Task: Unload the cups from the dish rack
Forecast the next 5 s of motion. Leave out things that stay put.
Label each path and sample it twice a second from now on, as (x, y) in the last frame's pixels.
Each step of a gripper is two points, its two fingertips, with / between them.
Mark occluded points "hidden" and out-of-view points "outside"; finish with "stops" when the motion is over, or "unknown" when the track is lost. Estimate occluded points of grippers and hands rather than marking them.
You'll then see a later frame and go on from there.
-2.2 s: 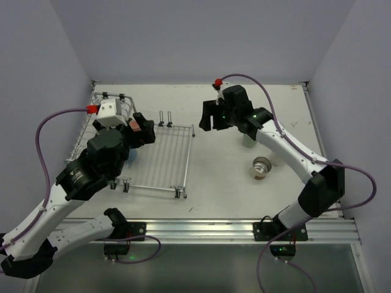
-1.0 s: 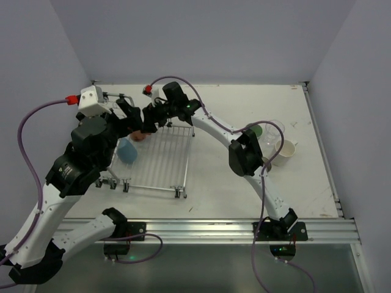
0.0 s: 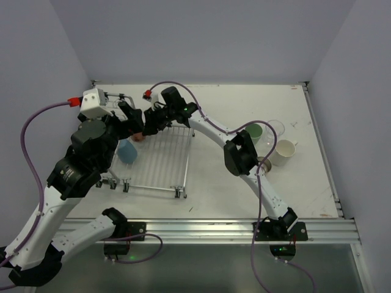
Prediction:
pink mug: (139, 132) (139, 132) (139, 131) (140, 129) (143, 129) (150, 132) (178, 125) (203, 121) stops
robot's left gripper: (113, 116)/(139, 110) (113, 116)/(139, 110) (113, 116)/(139, 110) (112, 116)/(138, 110) (114, 117)/(139, 111) (117, 117)/(142, 112) (145, 123)/(165, 125) (177, 129)/(189, 135) (186, 125)/(191, 129) (189, 124)/(190, 127) (191, 124)/(192, 125)
robot's right gripper: (143, 135)/(147, 130) (145, 133)/(147, 130) (144, 133)/(148, 130) (143, 133)/(144, 132) (147, 137)/(148, 137) (156, 141)/(157, 140) (183, 134)/(184, 134) (209, 131)/(209, 130) (212, 135)/(212, 135) (210, 135)/(210, 134) (209, 135)/(209, 135)

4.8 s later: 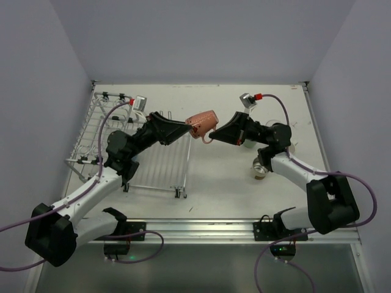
pink mug: (202, 124) (202, 124) (205, 122) (196, 126) (198, 130) (195, 132) (193, 131) (192, 132) (192, 133) (192, 133) (193, 140)
robot's left gripper: (191, 124)/(191, 125) (193, 124)/(193, 124) (197, 121)/(197, 121) (194, 121)/(194, 121) (192, 126)/(192, 126) (195, 127)/(195, 127) (195, 126)/(195, 126) (194, 127)/(194, 127) (196, 128)/(196, 128) (195, 128)/(195, 127) (188, 132)/(202, 120)
robot's right gripper: (210, 135)/(209, 135) (209, 135)/(208, 135) (209, 134)/(209, 134) (214, 144)/(212, 135) (205, 154)/(221, 143) (199, 157)/(220, 144) (188, 156)/(205, 145) (191, 150)/(203, 142) (191, 147)/(200, 141) (192, 145)/(195, 143) (191, 146)/(194, 144)

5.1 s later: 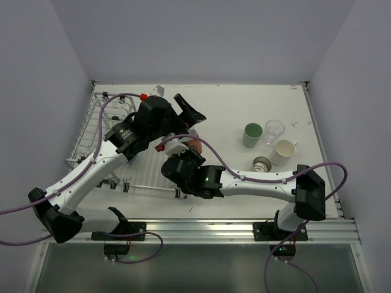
pink mug: (193, 143) (201, 147) (213, 147) (226, 148) (230, 145) (228, 140) (229, 142) (231, 143) (234, 139) (236, 138) (235, 144)
robot's left gripper: (188, 132)/(205, 118) (182, 132)/(198, 117) (168, 124)/(183, 110) (186, 133)/(186, 132) (202, 164)/(202, 164) (218, 168)/(218, 168) (233, 159)/(233, 159) (237, 160)/(237, 160) (237, 154)/(237, 154) (236, 152)/(236, 152) (233, 154)/(233, 154)
robot's right gripper: (191, 146)/(194, 145) (195, 151)/(198, 149) (222, 154)/(225, 154) (230, 147)/(233, 147) (230, 144)/(233, 144) (227, 139)/(230, 139) (229, 142)/(232, 142) (230, 142)/(233, 141) (233, 140)/(236, 140) (232, 143)/(235, 143) (231, 149)/(234, 148)

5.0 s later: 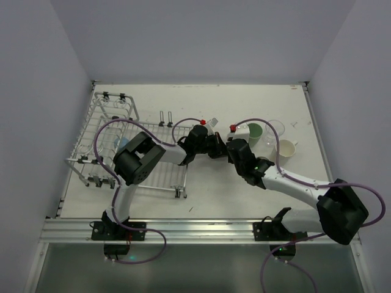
pink mug: (235, 144) hidden hidden hidden hidden hidden (241, 151) hidden hidden (241, 151) (241, 151)
robot's left gripper: (233, 154)/(233, 154) (232, 155)/(232, 155) (231, 155)/(231, 155) (226, 155)/(228, 154) (220, 151)/(227, 150) (206, 142)/(217, 143) (181, 127)/(201, 131) (193, 135)/(211, 146) (190, 132)/(210, 142) (176, 122)/(201, 132) (141, 99)/(170, 102)
robot's right gripper: (231, 149)/(234, 148) (231, 152)/(234, 152) (231, 157)/(234, 158) (227, 162)/(238, 163) (228, 160)/(241, 162) (223, 164)/(238, 165) (222, 158)/(238, 158) (224, 155)/(242, 156) (225, 156)/(243, 155) (207, 151)/(224, 148) (196, 155)/(213, 145)

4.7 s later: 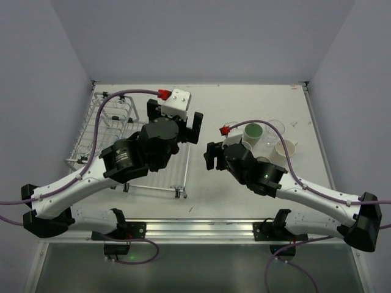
robot's left gripper: (168, 110)/(196, 119) (130, 95)/(158, 96) (113, 104)/(140, 103) (101, 105)/(128, 101) (90, 104)/(116, 97) (89, 102)/(114, 95) (88, 100)/(114, 92) (88, 100)/(114, 92) (89, 100)/(114, 92) stops
robot's right gripper: (205, 154)/(222, 149) (183, 160)/(199, 146) (141, 151)/(152, 132) (129, 152)/(139, 133) (119, 152)/(126, 133) (119, 158)/(125, 140) (116, 158)/(123, 140) (115, 157)/(123, 139) (115, 154)/(124, 138) (116, 151)/(124, 139) (119, 152)/(127, 139)

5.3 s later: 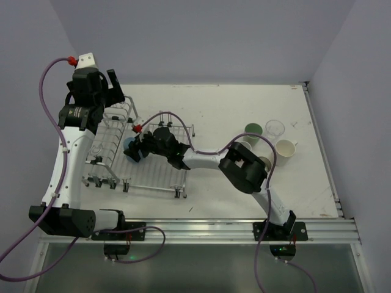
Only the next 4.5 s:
blue cup: (133, 150) (145, 149) (149, 143) (173, 137) (198, 136) (208, 132) (207, 132) (203, 132) (201, 133) (199, 135)
robot's left gripper: (92, 99)/(117, 92) (96, 98)/(120, 91) (103, 95)/(128, 90) (128, 96)/(148, 97) (152, 106)/(163, 112) (171, 129)/(171, 128) (176, 131)/(172, 126) (184, 136)/(179, 127) (191, 138)/(185, 127) (190, 135)/(183, 126)
robot's right gripper: (125, 152)/(133, 140) (137, 151)/(146, 139) (141, 144)/(152, 132) (166, 132)/(180, 123) (192, 132)/(205, 126) (204, 126)/(217, 121) (204, 125)/(216, 119) (200, 128)/(210, 119) (199, 130)/(207, 120) (201, 131)/(205, 123)

